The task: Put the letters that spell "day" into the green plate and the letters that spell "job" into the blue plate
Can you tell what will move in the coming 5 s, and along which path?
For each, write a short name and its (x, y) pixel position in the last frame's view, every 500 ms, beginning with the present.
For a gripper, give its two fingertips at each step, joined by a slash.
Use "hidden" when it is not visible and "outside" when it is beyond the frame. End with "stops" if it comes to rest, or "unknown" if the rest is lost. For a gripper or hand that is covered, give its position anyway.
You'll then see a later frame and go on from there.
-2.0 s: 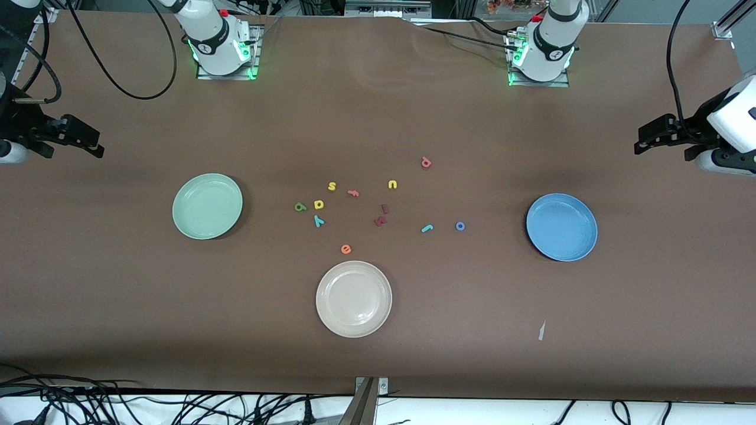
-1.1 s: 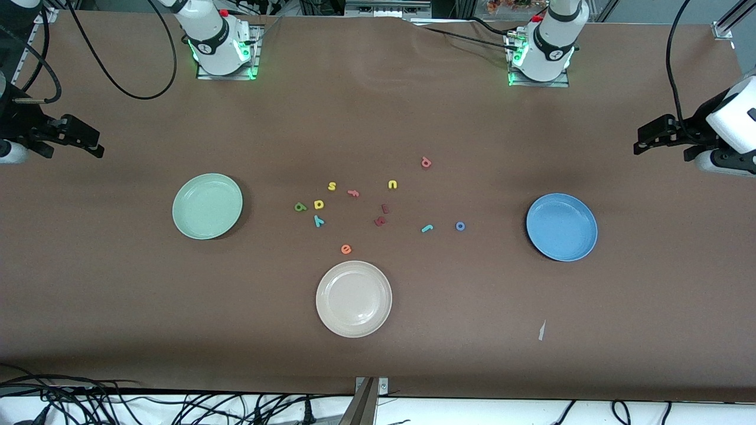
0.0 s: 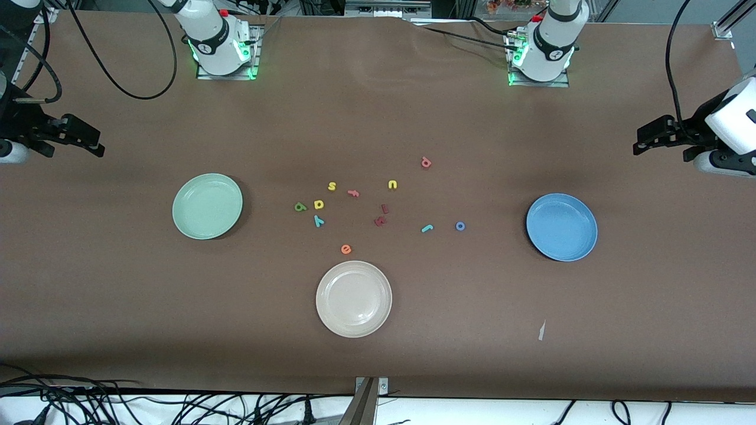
robot's left gripper: (636, 150)/(682, 156) (635, 150)/(682, 156) (632, 152)/(679, 158) (630, 153)/(675, 159) (630, 153)/(675, 159) (630, 153)/(675, 159) (630, 153)/(675, 160) (624, 158)/(668, 165) (578, 184)/(617, 193) (504, 170)/(541, 180) (446, 145)/(479, 151)
robot's right gripper: (54, 153)/(100, 153) (56, 152)/(101, 152) (56, 152)/(102, 151) (56, 151)/(102, 151) (57, 150)/(102, 150) (57, 150)/(102, 150) (56, 150)/(102, 150) (56, 150)/(102, 150) (58, 150)/(104, 150) (131, 178)/(173, 172) (224, 198)/(260, 200)

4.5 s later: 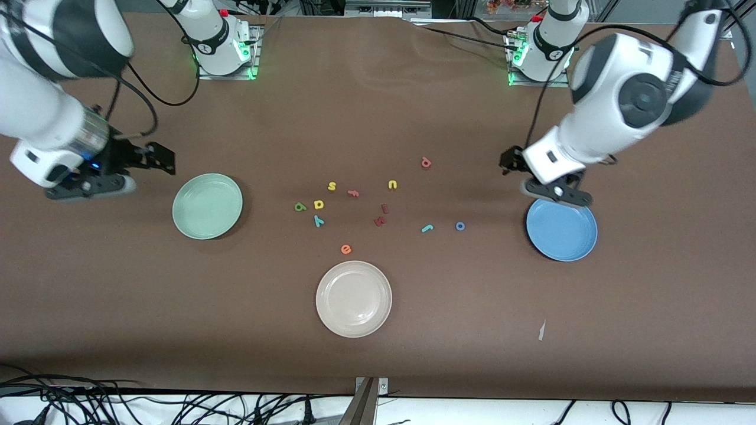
robot's left gripper: (507, 172)/(544, 183) (448, 146)/(481, 152) (418, 146)/(448, 144) (412, 161)/(438, 151) (410, 168)/(431, 157) (414, 166)/(426, 159) (416, 167)/(425, 162) (419, 168)/(426, 164) (449, 192)/(457, 188) (502, 209)/(512, 208) (553, 219)/(562, 221)
robot's right gripper: (127, 175)/(169, 170) (220, 197)/(256, 200) (283, 208)/(316, 205) (311, 216)/(328, 213) (312, 225)/(328, 221) (316, 227)/(324, 224) (279, 235)/(288, 232) (206, 226)/(215, 224) (207, 217)/(223, 212) (233, 210)/(264, 210) (262, 204)/(288, 216)

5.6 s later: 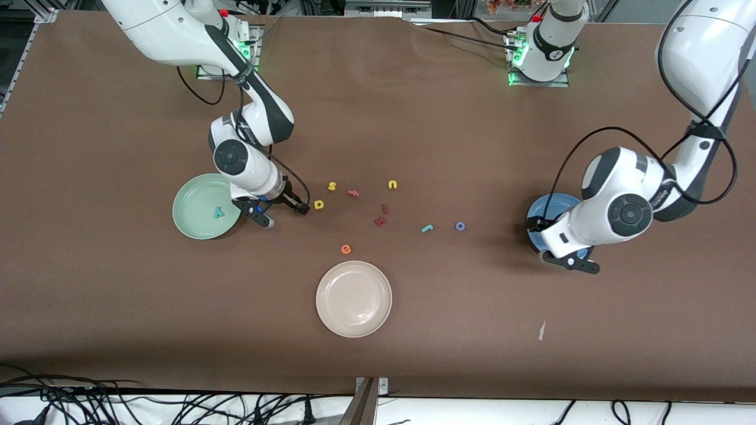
robot's left gripper: (533, 228)/(566, 236) (472, 234)/(504, 235) (449, 229)/(479, 224) (450, 224)/(473, 219) (451, 223)/(466, 219) (453, 223)/(462, 221) (455, 224)/(462, 222) (461, 226)/(469, 224) (526, 231)/(534, 232) (548, 229)/(567, 233) (501, 231)/(534, 233)
robot's right gripper: (285, 196)/(304, 210) (291, 200)/(308, 213) (293, 206)/(302, 212) (272, 205)/(282, 211) (206, 204)/(217, 208) (200, 191)/(219, 196) (237, 189)/(264, 202) (294, 199)/(315, 217) (313, 199)/(329, 215) (316, 204)/(323, 211) (265, 206)/(273, 212)

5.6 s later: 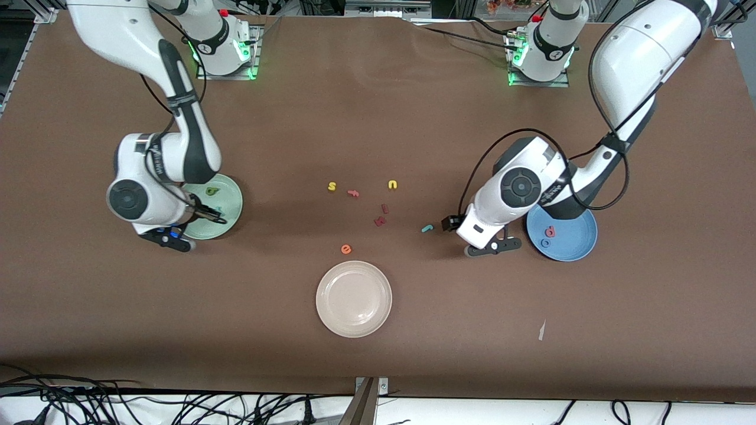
robot's left gripper: (449, 227)/(481, 222) (423, 227)/(452, 217) (416, 231)/(444, 220) (416, 233)/(439, 224) (417, 232)/(435, 224) (417, 230)/(433, 224) (418, 230)/(430, 225) (418, 230)/(430, 225) (418, 230)/(429, 225) (446, 236)/(458, 232) (507, 237)/(520, 238)
robot's right gripper: (202, 209)/(211, 213) (185, 207)/(203, 213) (168, 205)/(202, 213) (123, 194)/(162, 197) (48, 169)/(94, 172) (50, 148)/(96, 151) stops

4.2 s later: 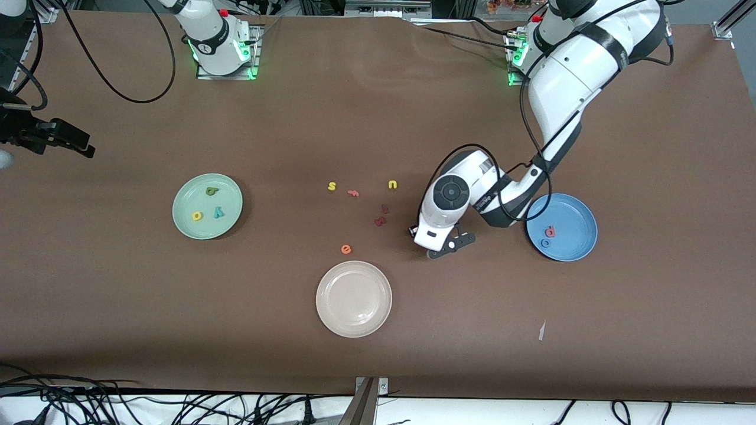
robot's left gripper: (424, 232)/(434, 228) (476, 235)/(488, 233) (536, 240)/(549, 243) (557, 235)/(581, 243) (588, 230)/(623, 237) (630, 213)/(672, 216) (657, 199)/(702, 196) (640, 173)/(689, 174) (637, 170)/(683, 170) stops

